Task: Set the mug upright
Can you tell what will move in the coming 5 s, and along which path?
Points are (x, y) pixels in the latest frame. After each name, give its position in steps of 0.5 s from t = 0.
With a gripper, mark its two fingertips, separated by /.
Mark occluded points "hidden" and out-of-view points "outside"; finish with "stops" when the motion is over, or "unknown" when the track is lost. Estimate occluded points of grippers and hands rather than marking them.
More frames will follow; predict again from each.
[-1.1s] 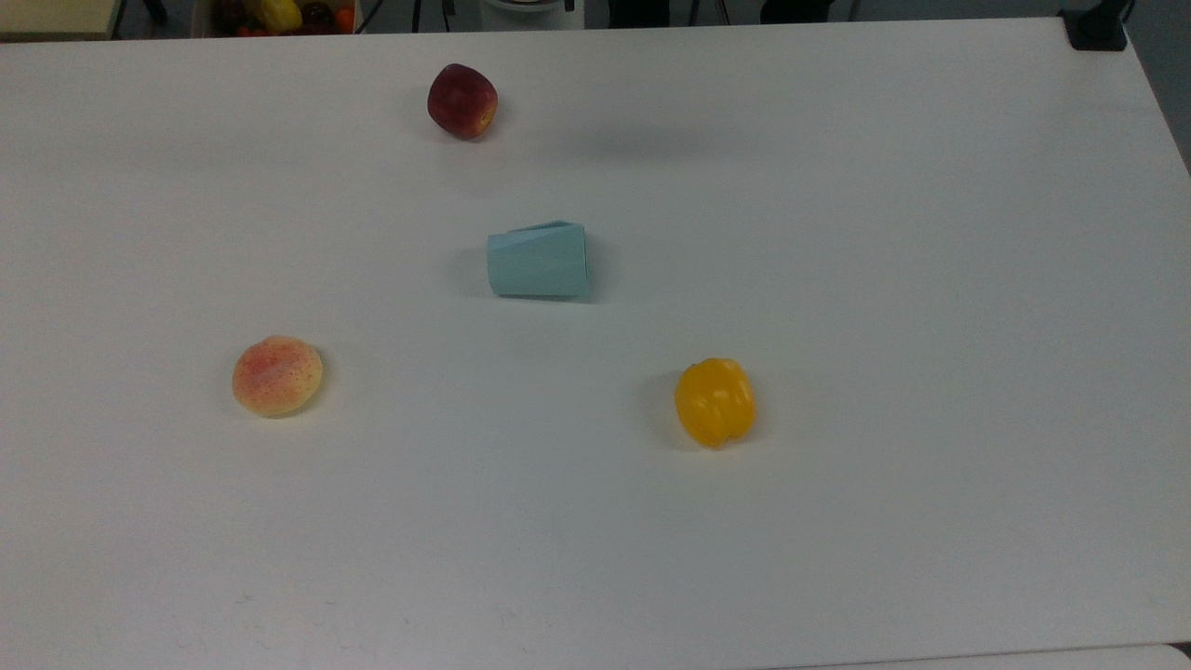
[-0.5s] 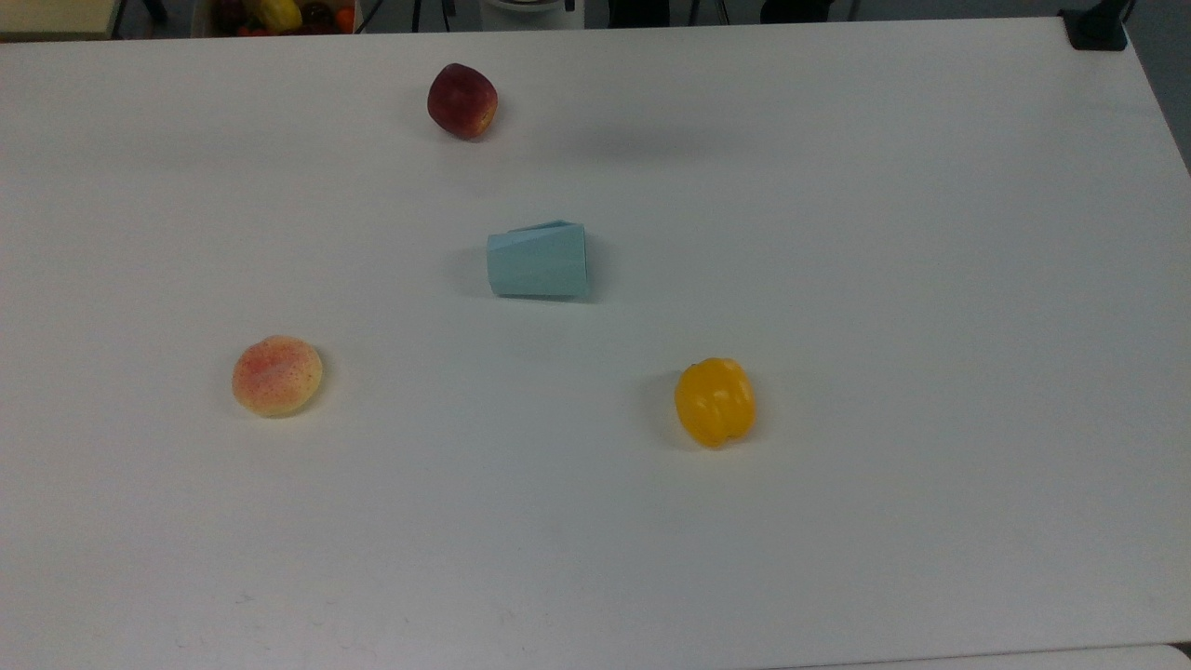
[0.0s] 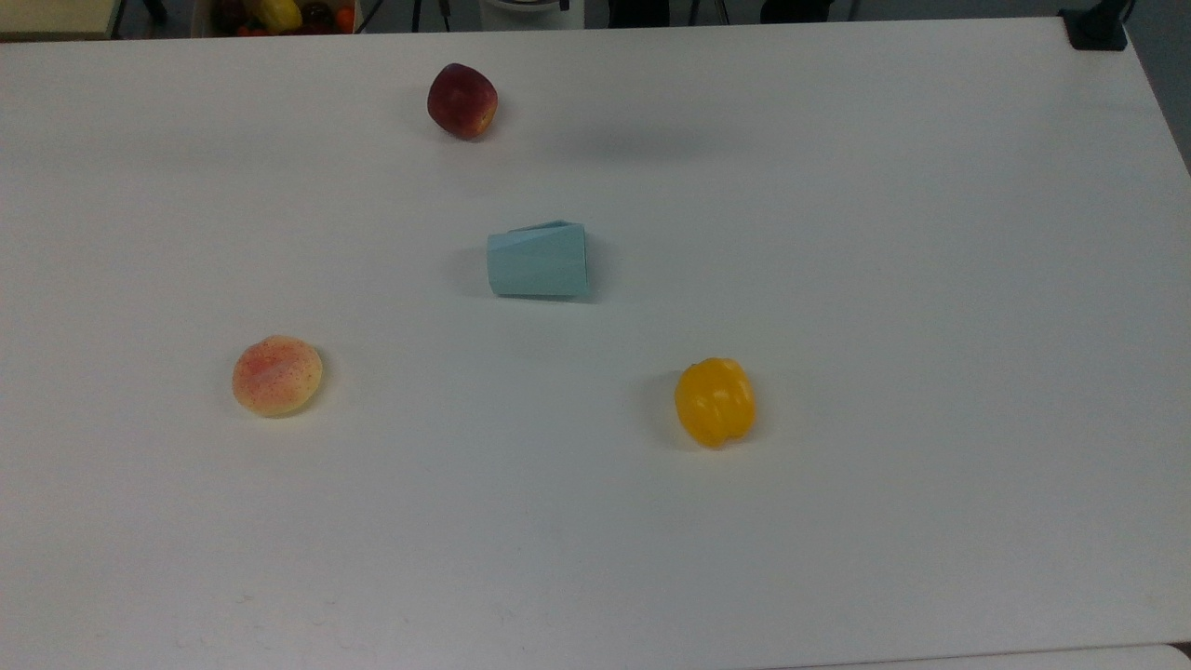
light blue faceted mug: (538, 261) (538, 261) (538, 261) (538, 261) (538, 261) (538, 261) (536, 260) (524, 255) (550, 234) (577, 223) (603, 227)
gripper: (455, 9)/(560, 6) (504, 16)/(607, 9) (565, 77)/(661, 71) (598, 160)/(683, 168) (581, 213)/(656, 236) (545, 235)/(614, 261) (506, 229)/(568, 255) (508, 227)/(529, 237) (521, 215)/(528, 218) (553, 214)/(561, 215) (571, 236)/(579, 233)

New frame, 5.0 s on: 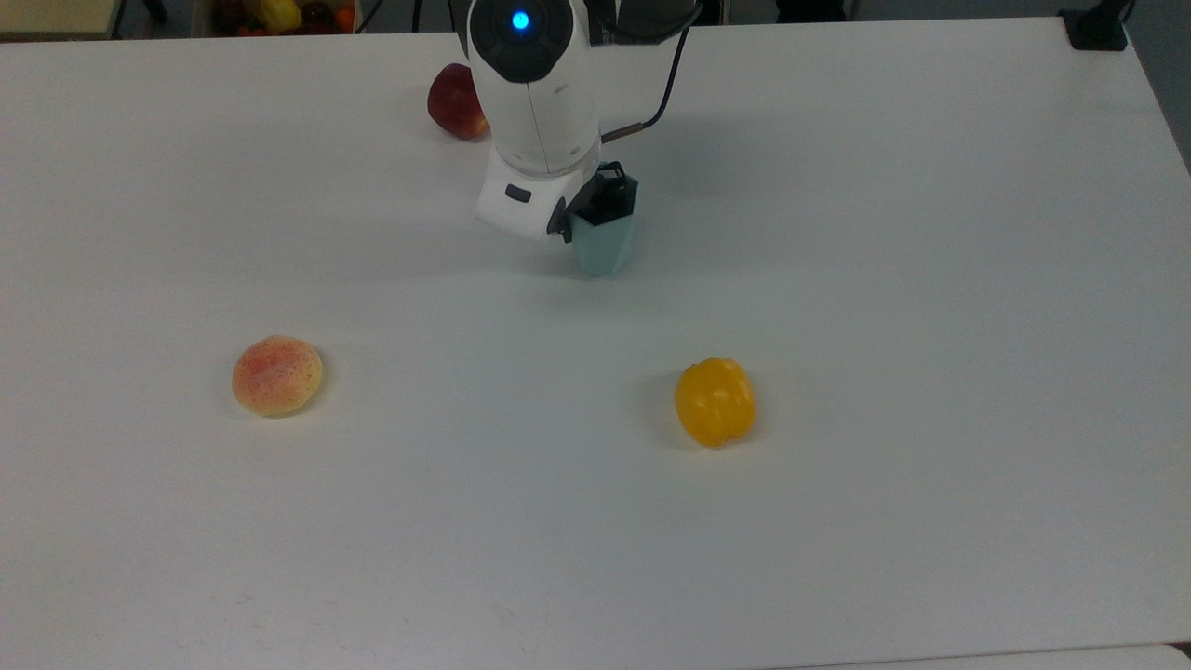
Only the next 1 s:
gripper: (571, 234)/(578, 232) (571, 247)/(585, 241) (537, 222)/(613, 197)

